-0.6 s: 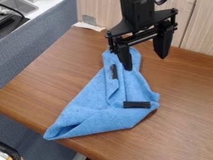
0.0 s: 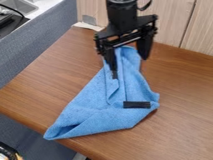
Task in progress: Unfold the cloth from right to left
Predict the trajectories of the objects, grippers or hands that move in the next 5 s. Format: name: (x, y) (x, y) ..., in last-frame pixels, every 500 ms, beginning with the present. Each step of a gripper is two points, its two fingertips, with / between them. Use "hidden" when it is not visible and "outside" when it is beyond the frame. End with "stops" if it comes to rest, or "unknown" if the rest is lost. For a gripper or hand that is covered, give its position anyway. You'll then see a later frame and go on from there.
blue cloth: (109, 100) (109, 100) (109, 100) (109, 100) (109, 100) (109, 100) (107, 96) (100, 90) (93, 88) (91, 90) (87, 91)
black robot gripper: (114, 70)/(145, 60) (110, 76)/(139, 67) (106, 82)/(133, 73) (102, 87)/(126, 80) (106, 87)/(122, 82) (111, 85)/(119, 82) (103, 62)/(109, 60) (81, 51)/(87, 48) (59, 57)/(65, 54) (48, 74)/(54, 71) (38, 79)/(50, 73)

